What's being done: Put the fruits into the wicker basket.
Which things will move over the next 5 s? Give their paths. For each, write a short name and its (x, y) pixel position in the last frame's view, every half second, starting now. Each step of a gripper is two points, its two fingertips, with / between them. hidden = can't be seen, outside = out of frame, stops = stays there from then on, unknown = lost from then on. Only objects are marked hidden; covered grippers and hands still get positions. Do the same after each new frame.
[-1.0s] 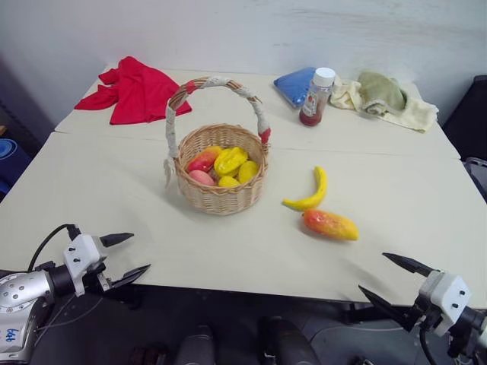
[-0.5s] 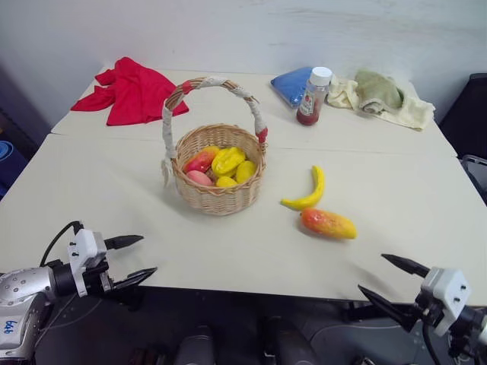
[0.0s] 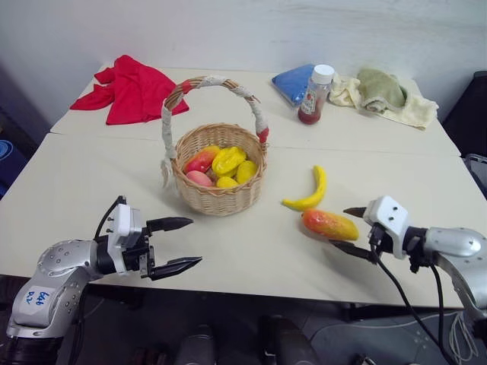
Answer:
red and yellow mango: (330, 225) (292, 191) (237, 145) (233, 158) (226, 160) (226, 160) (226, 160) (226, 160) (224, 158) (219, 151) (224, 154)
yellow banana: (312, 193) (309, 192) (306, 191) (307, 190) (305, 190) (306, 194) (254, 177) (207, 168) (198, 163) (198, 157) (200, 161)
wicker basket: (218, 157) (214, 157) (209, 156) (211, 154) (208, 154) (208, 154) (208, 154) (208, 154) (207, 153) (200, 146) (205, 150)
left gripper: (193, 221)/(202, 258) (183, 219)/(195, 252) (167, 204)/(184, 232) (164, 204)/(183, 230) (179, 198)/(196, 227) (177, 200)/(195, 227) (164, 193)/(184, 218) (155, 192)/(177, 215) (156, 192)/(177, 216) (160, 194)/(181, 217) (159, 196)/(181, 221)
right gripper: (343, 211)/(329, 241) (299, 183)/(285, 206) (261, 141)/(245, 171) (291, 161)/(278, 198) (289, 174)/(290, 206) (297, 196)/(295, 211) (238, 169)/(238, 196) (184, 148)/(189, 188) (230, 145)/(230, 186) (240, 120)/(229, 144) (258, 132)/(252, 148)

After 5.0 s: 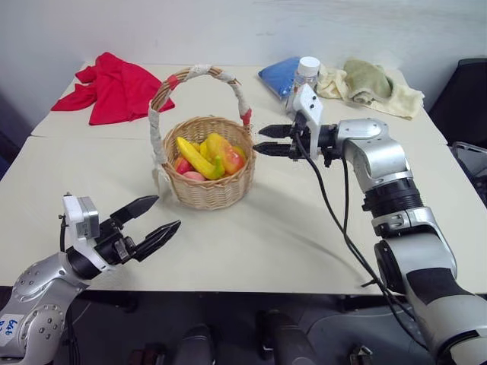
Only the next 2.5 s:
red and yellow mango: (224, 154) (224, 154) (234, 165) (344, 136) (418, 158) (412, 167)
yellow banana: (200, 161) (200, 161) (209, 163) (322, 119) (404, 143) (396, 151)
wicker basket: (205, 150) (205, 150) (218, 157) (340, 115) (414, 143) (409, 151)
left gripper: (159, 196)/(181, 221) (159, 192)/(181, 217) (160, 197)/(182, 221) (190, 187)/(205, 214) (208, 183)/(220, 211) (205, 183)/(215, 212)
right gripper: (258, 132)/(252, 148) (238, 112)/(226, 136) (251, 135)/(250, 143) (386, 113)/(381, 120) (458, 149)/(451, 158) (468, 160)/(437, 171)

